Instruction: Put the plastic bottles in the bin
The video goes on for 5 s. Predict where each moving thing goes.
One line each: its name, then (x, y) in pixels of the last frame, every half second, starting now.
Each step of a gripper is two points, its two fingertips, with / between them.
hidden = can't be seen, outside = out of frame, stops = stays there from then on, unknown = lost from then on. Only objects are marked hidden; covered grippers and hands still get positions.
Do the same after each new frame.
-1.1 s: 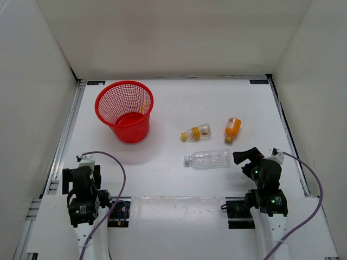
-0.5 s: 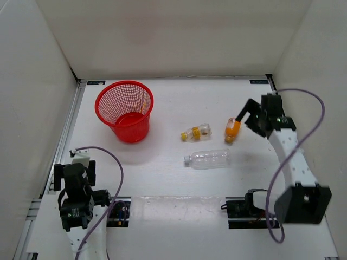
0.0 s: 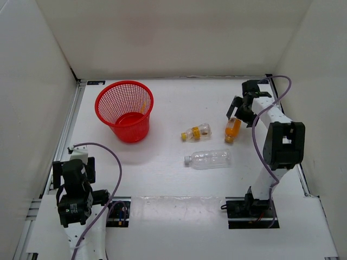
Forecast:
orange juice bottle: (233, 129) (229, 124) (196, 90) (123, 90) (124, 118) (134, 118) hidden (133, 118) stops
robot's left gripper: (59, 174)/(82, 171) (58, 175)/(81, 171) (58, 172)/(81, 169) (58, 171)/(81, 168) (51, 149)/(77, 148) (73, 67)/(98, 74) (184, 104)/(192, 121) (192, 123)/(197, 138) (194, 129)/(198, 139) (193, 112)/(198, 123) (101, 60)/(117, 68)
robot's right gripper: (230, 119)/(247, 126) (226, 125)/(236, 129) (182, 75)/(193, 75) (114, 92)/(126, 87) (117, 73)/(135, 64) (211, 96)/(229, 99) (242, 128)/(259, 137) (247, 138)/(265, 149) (247, 141)/(265, 151) (242, 142)/(262, 149) (222, 144)/(240, 145)

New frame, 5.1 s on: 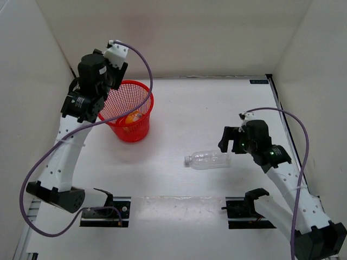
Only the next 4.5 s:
small clear bottle with yellow cap: hidden (118, 110) (125, 123) stops
large clear bottle with white cap: (208, 159) (208, 159) (208, 159) (198, 149) (162, 100) (132, 81) (117, 107) (130, 112) stops
robot's left gripper: (101, 66)/(117, 73) (109, 96)/(125, 105) (95, 90)/(115, 98) (69, 120)/(92, 124) (60, 148)/(83, 147) (60, 158)/(83, 154) (63, 160)/(85, 157) (72, 165)/(93, 164) (75, 164)/(96, 164) (75, 164)/(96, 164)
robot's right gripper: (219, 144)/(237, 144) (201, 160)/(212, 145) (199, 167)/(204, 150) (193, 155)/(194, 150) (178, 86)/(185, 80) (121, 78)/(127, 76) (117, 82)/(133, 73) (221, 99)/(241, 98) (244, 143)/(262, 150) (244, 146)/(262, 154)

